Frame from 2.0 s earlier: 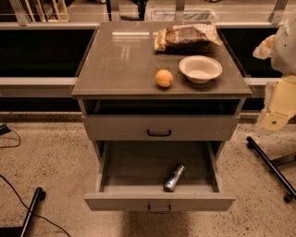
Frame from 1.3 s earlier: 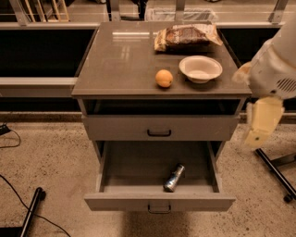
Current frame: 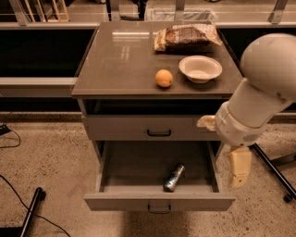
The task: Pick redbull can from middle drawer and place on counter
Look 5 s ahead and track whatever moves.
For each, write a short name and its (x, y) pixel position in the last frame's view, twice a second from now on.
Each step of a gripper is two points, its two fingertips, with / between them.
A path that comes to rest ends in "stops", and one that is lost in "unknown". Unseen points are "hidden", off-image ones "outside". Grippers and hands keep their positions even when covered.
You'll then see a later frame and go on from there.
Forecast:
robot gripper: (197, 125)/(237, 186) (186, 129)/(238, 182) (181, 131)/(238, 178) (180, 135)/(236, 175) (180, 144)/(232, 176) (176, 151)/(223, 178) (164, 156)/(203, 182) (161, 165)/(193, 187) (160, 171)/(187, 189) (162, 176)/(179, 188) (162, 177)/(176, 187)

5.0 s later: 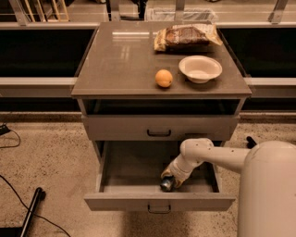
Red Bull can: (172, 177) (178, 171) (187, 160) (196, 142) (200, 113) (202, 91) (202, 86) (194, 78) (180, 69) (165, 59) (145, 53)
robot gripper: (162, 177)/(176, 187) (168, 171)/(181, 181) (178, 161)/(189, 171) (187, 145)/(199, 154) (189, 117)/(205, 125) (191, 95)/(208, 104) (190, 87)/(208, 97) (182, 80)/(201, 90) (167, 69)/(185, 80) (153, 58)/(170, 70) (133, 51)/(150, 65)

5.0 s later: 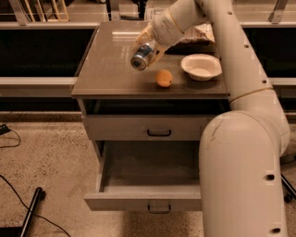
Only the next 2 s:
Red Bull can: (145, 53) (125, 59) (111, 70) (104, 67) (96, 70)
robot gripper: (133, 51)/(150, 65) (113, 57)/(131, 70) (99, 68)/(118, 79) (91, 59)/(117, 79) (83, 48)/(128, 84)

